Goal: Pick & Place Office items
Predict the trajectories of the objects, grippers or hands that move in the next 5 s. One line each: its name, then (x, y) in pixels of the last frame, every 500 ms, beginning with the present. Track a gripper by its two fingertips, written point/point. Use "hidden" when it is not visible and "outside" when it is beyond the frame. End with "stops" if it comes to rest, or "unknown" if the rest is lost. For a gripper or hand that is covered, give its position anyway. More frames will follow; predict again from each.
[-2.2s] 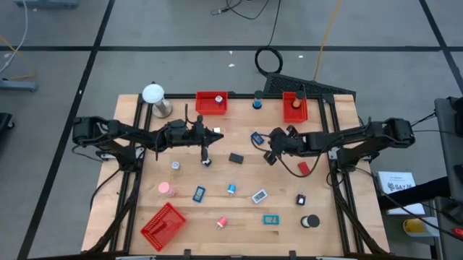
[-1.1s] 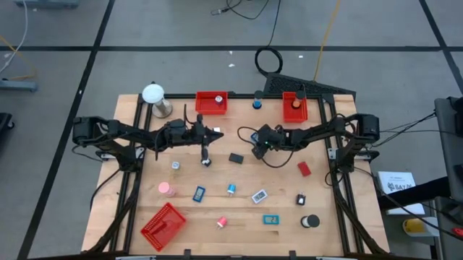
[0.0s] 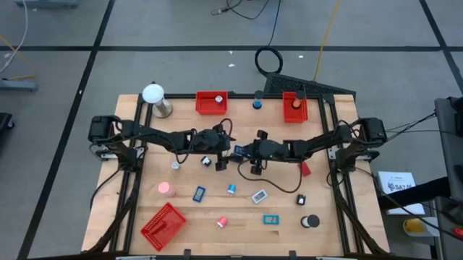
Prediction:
blue digital clock: (242, 151) (232, 154) (223, 157) (210, 166) (183, 200) (171, 217) stops
robot's left gripper: (236, 140)/(237, 156) (236, 148)/(236, 161) (235, 150)/(235, 158) (209, 166)/(209, 174) (179, 201)/(178, 210) (168, 217)/(168, 226) (171, 217)/(170, 227) (168, 215)/(167, 226) (158, 218)/(158, 221) (160, 217)/(160, 220) (197, 206)/(196, 209)

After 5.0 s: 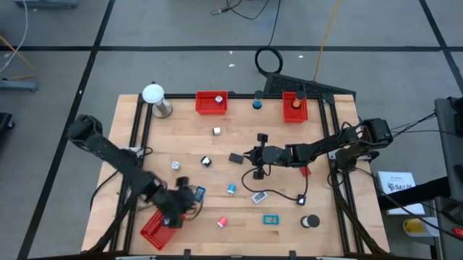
small black stamp: (301, 199) (301, 199) (301, 199) (301, 199) (301, 199) (301, 199) (301, 199) (302, 199) (302, 200) (289, 191) (252, 149)
robot's left gripper: (197, 206)/(196, 209) (224, 164)/(224, 166) (222, 137)/(223, 140) stops
robot's right gripper: (243, 155)/(243, 154) (244, 158)/(244, 158) (270, 150)/(271, 148) (286, 153)/(290, 149) (297, 181)/(309, 177) (297, 193)/(310, 191) (297, 194)/(309, 192) (298, 199)/(309, 197) (296, 199)/(306, 197) (285, 185)/(291, 184) (248, 147)/(251, 142)

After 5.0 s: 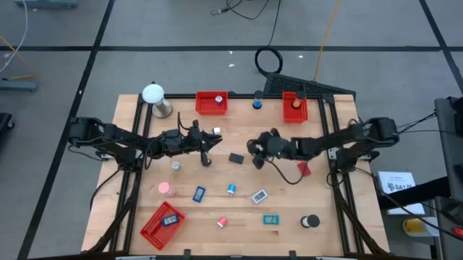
small black stamp: (252, 149) (243, 134) (235, 131) (233, 131) (233, 131) (233, 131) (233, 131) (233, 131) (233, 131) hidden hidden
robot's left gripper: (222, 137)/(223, 139) (222, 137)/(223, 139) (222, 137)/(223, 139) (222, 137)/(223, 139) (222, 137)/(223, 139) (226, 138)/(227, 139) (229, 135)/(230, 137) (229, 134)/(231, 135) (228, 131)/(232, 134) (232, 125)/(241, 132) (230, 124)/(240, 131)
robot's right gripper: (248, 147)/(251, 142) (238, 132)/(241, 126) (231, 132)/(233, 126) (230, 132)/(234, 124) (238, 133)/(241, 126) (261, 137)/(261, 136) (269, 134)/(269, 134) stops

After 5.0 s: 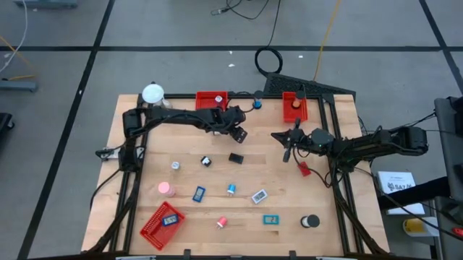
robot's left gripper: (230, 124)/(240, 131) (231, 127)/(238, 133) (227, 121)/(231, 125) (207, 98)/(213, 101) (206, 97)/(212, 99) (208, 98)/(214, 100) (210, 101)/(216, 102) (207, 95)/(216, 98) (231, 109)/(233, 112) (237, 130)/(237, 131) (237, 131)/(237, 132)

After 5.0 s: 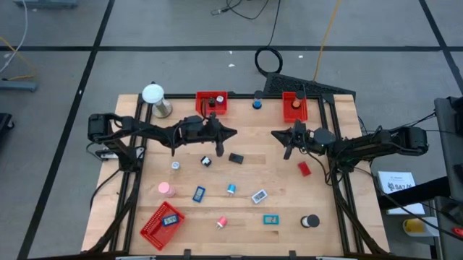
robot's left gripper: (237, 131)/(237, 132) (238, 131)/(238, 131) (238, 131)/(239, 132) (239, 135)/(239, 136) (240, 135)/(240, 136) (237, 143)/(237, 144) (226, 138)/(227, 139) (223, 150)/(223, 151) (222, 150)/(222, 151) (222, 150)/(222, 151) (222, 152)/(223, 157)
robot's right gripper: (271, 132)/(271, 132) (265, 136)/(265, 136) (271, 151)/(271, 151) (275, 160)/(275, 160) (268, 170)/(270, 167) (260, 167)/(262, 163) (248, 153)/(248, 153) (245, 159)/(247, 155) (238, 163)/(241, 152) (237, 163)/(239, 156) (236, 164)/(238, 157)

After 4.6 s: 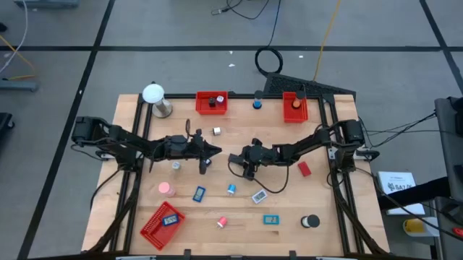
black digital clock: (235, 158) (235, 160) (234, 162) (232, 163) (219, 165) (194, 185) hidden hidden (166, 233) stops
robot's left gripper: (222, 150)/(222, 151) (222, 152)/(223, 160) (228, 156)/(229, 170) (230, 160)/(230, 168) (221, 157)/(221, 164) (186, 194)/(185, 202) (163, 221)/(164, 229) (162, 221)/(164, 230) (166, 222)/(167, 229) (212, 202)/(211, 202) (226, 154)/(226, 155)
robot's right gripper: (237, 163)/(239, 157) (236, 163)/(237, 157) (234, 165)/(235, 159) (233, 168)/(234, 161) (242, 160)/(245, 149) (252, 153)/(252, 152) (251, 153)/(251, 152) (251, 152)/(251, 152) (250, 152)/(250, 152) (247, 154)/(247, 154) (246, 153)/(246, 153)

